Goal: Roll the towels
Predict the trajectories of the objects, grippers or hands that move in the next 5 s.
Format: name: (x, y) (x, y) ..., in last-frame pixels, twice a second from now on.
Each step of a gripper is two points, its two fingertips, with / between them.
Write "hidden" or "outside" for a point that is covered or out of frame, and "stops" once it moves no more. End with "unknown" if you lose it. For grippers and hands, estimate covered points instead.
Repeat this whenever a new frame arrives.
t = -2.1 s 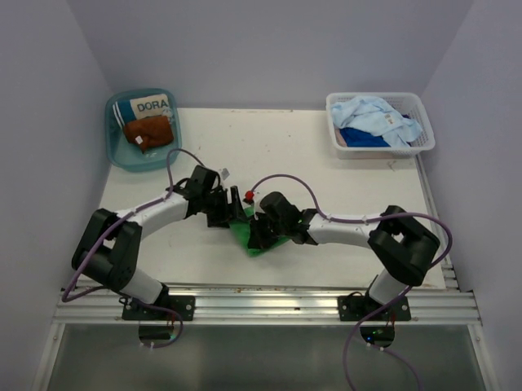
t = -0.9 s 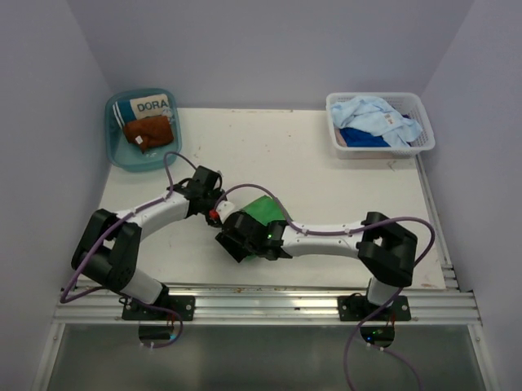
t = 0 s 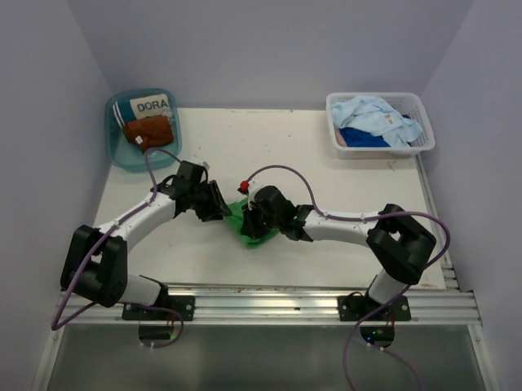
green towel: (254, 223) (255, 229) (258, 226) (260, 226) (261, 222) (262, 222) (264, 219) (266, 218) (266, 218) (257, 223) (262, 222)
robot's left gripper: (223, 217)/(231, 213) (220, 216)/(233, 210) (227, 214)/(234, 211) (240, 216)/(247, 214) (248, 220)/(253, 218) (248, 220)/(253, 218) (247, 221)/(253, 219) (247, 220)/(253, 219) (243, 218)/(256, 215) (220, 208)/(240, 199) (223, 222)/(242, 212)
robot's right gripper: (243, 231)/(243, 231) (241, 236)/(241, 236) (249, 235)/(249, 235) (249, 235)/(250, 235) (257, 232)/(267, 232) (251, 232)/(256, 228) (247, 242)/(254, 233) (251, 240)/(261, 229) (256, 232)/(256, 232) stops

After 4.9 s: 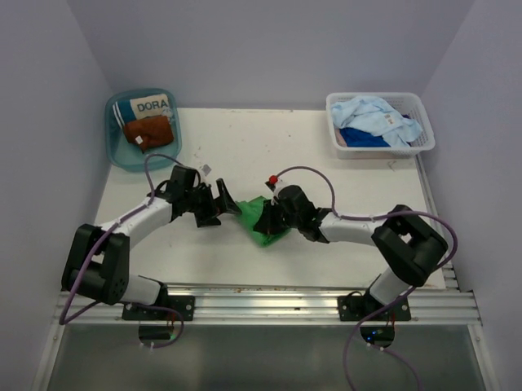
green towel: (263, 221) (259, 228) (259, 228) (257, 227) (258, 226) (257, 224) (255, 222) (252, 223) stops
robot's left gripper: (221, 222)/(241, 212) (235, 224)/(253, 216) (238, 226)/(249, 220) (236, 227)/(247, 222) (236, 228)/(246, 222) (232, 228)/(249, 219) (231, 222)/(251, 211) (233, 225)/(252, 215) (237, 225)/(251, 217) stops
robot's right gripper: (256, 229)/(256, 229) (251, 233)/(251, 233) (250, 232)/(256, 233) (241, 233)/(256, 223) (242, 247)/(253, 234) (251, 234)/(253, 232) (254, 228)/(256, 227) (252, 227)/(254, 227) (249, 228)/(252, 229) (239, 222)/(259, 213) (244, 244)/(257, 230)

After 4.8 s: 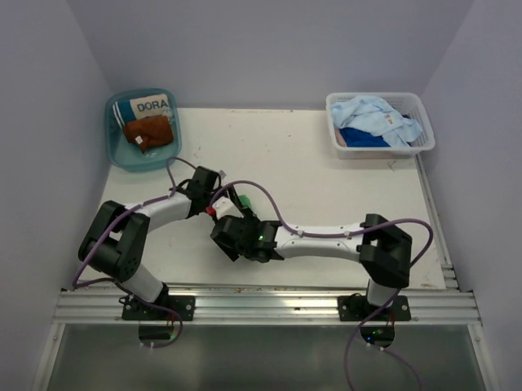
green towel: (248, 223) (249, 222) (248, 222) (247, 222) (231, 194) (182, 133) (160, 138) (156, 147) stops
robot's left gripper: (239, 225)/(250, 218) (235, 229)/(253, 218) (237, 228)/(253, 218) (243, 225)/(252, 220) (231, 196)/(239, 190) (162, 124)/(168, 114) (153, 143)/(156, 133) (148, 152)/(151, 140) (149, 154)/(152, 140) (149, 155)/(154, 135) (149, 150)/(154, 129)
robot's right gripper: (233, 243)/(252, 227) (249, 238)/(254, 233) (248, 237)/(254, 232) (245, 237)/(266, 226) (272, 210)/(297, 203) (277, 218)/(302, 212) (276, 222)/(301, 216) stops

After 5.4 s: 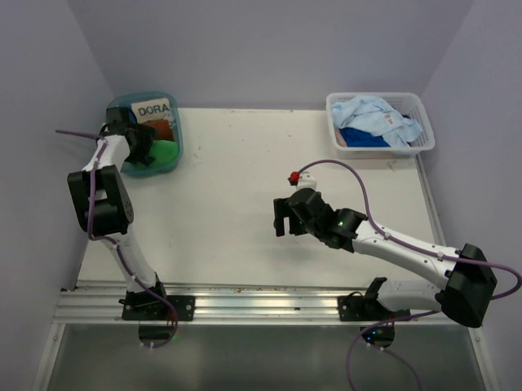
light blue towel: (377, 119) (377, 119) (377, 119) (377, 119) (377, 119) (377, 119) (377, 120) (374, 117) (349, 138) (293, 210) (274, 225)
robot's left gripper: (152, 159)/(158, 138) (139, 151)/(144, 128) (142, 150)/(147, 131) (136, 143)/(142, 123) (136, 142)/(146, 124) (194, 145)/(215, 137) (215, 178)/(238, 174) (212, 184)/(234, 180) (204, 179)/(227, 173) (185, 163)/(208, 155) (234, 218)/(255, 220)
robot's right gripper: (275, 224)/(300, 218) (275, 224)/(300, 218) (275, 224)/(299, 219) (274, 224)/(299, 219) (279, 218)/(305, 213) (343, 137)/(365, 146) (339, 113)/(351, 119) (351, 118)/(351, 118) (375, 72)/(375, 72) (268, 165)/(280, 163) (299, 207)/(318, 207)

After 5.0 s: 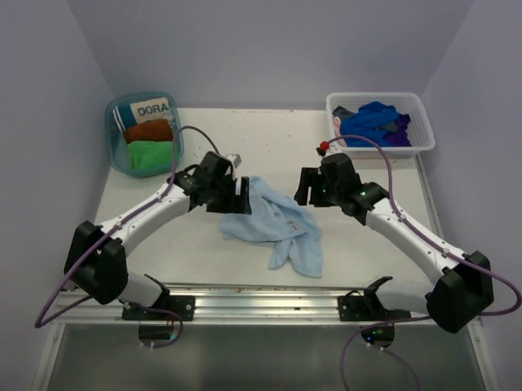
light blue towel: (274, 225) (274, 225) (274, 226) (278, 207) (283, 209) (285, 212) (288, 196) (275, 148) (284, 170) (289, 224) (290, 231)
robot's left gripper: (228, 211)/(250, 212) (268, 233)/(283, 237) (269, 216)/(269, 216) (250, 173)/(252, 173) (276, 204)/(293, 206) (291, 210)/(293, 211) (259, 182)/(259, 182) (195, 114)/(195, 114) (177, 128)/(177, 128) (189, 161)/(206, 156) (234, 178)/(250, 180)
robot's right gripper: (296, 198)/(315, 198) (311, 246)/(329, 248) (312, 242)/(312, 242) (314, 182)/(314, 182) (325, 201)/(325, 201) (326, 200)/(326, 200) (336, 189)/(336, 189) (355, 134)/(355, 134) (394, 140)/(394, 140) (341, 171)/(355, 174) (338, 205)/(351, 209)

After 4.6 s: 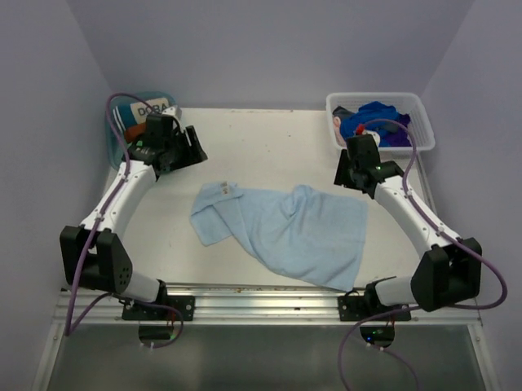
light blue towel: (290, 231) (290, 231) (290, 231) (290, 231) (290, 231) (289, 229) (287, 215) (292, 205) (288, 206) stops
robot's left gripper: (190, 162)/(206, 157) (236, 185)/(253, 188) (232, 188)/(246, 192) (231, 187)/(246, 191) (232, 188)/(244, 192) (233, 188)/(233, 188) (225, 130)/(225, 130) (198, 171)/(217, 173) (186, 202)/(197, 198) (173, 236)/(186, 226) (179, 234)/(190, 224)
robot's right gripper: (341, 180)/(356, 182) (338, 209)/(351, 213) (336, 228)/(350, 233) (334, 230)/(348, 236) (333, 230)/(347, 236) (330, 229)/(344, 234) (321, 201)/(334, 206) (334, 193)/(346, 199) (333, 192)/(346, 198) (331, 208)/(344, 214) (336, 224)/(349, 230)

